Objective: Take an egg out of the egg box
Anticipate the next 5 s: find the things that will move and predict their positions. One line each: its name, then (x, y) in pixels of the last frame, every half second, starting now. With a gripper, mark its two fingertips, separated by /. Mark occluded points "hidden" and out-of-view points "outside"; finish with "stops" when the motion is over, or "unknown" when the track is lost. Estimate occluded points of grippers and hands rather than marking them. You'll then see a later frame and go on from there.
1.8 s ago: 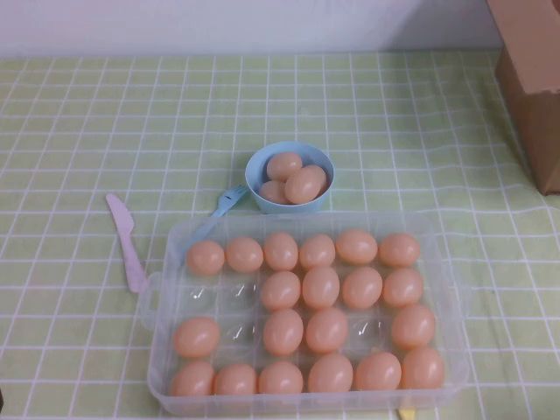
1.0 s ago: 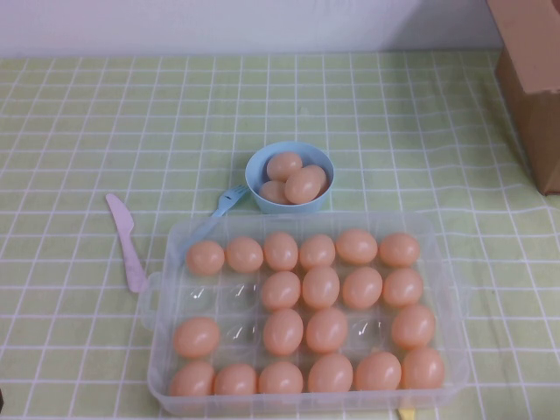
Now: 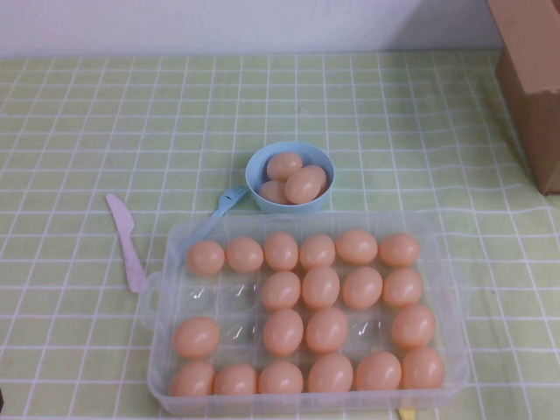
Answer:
brown egg: (403, 287) (403, 287) (403, 287) (403, 287) (403, 287) (403, 286) (403, 282) (406, 280) (373, 224) (331, 155) (314, 128)
robot's right gripper: outside outside (525, 228)/(525, 228) (429, 244)/(430, 241) (398, 292)/(411, 254) (394, 288)/(407, 251) (390, 291)/(403, 255) (392, 296)/(403, 267) (391, 205)/(410, 173) (312, 127)/(338, 104) (285, 141)/(309, 122)

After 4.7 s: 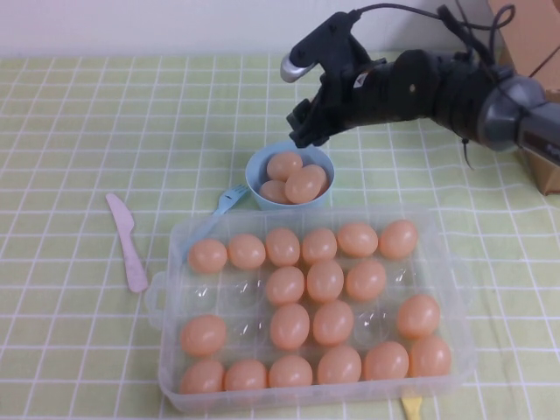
brown egg: (314, 128) (315, 129) (315, 129) (316, 130) (321, 115) (278, 111) (261, 160) (262, 165) stops
robot's right gripper: (295, 119)/(321, 99) (286, 150)/(309, 132) (279, 113)/(303, 92) (296, 137)/(319, 114) (324, 142)/(349, 118) (254, 130)/(278, 113) (241, 147)/(268, 126) (260, 103)/(264, 100) (293, 24)/(294, 24) outside outside

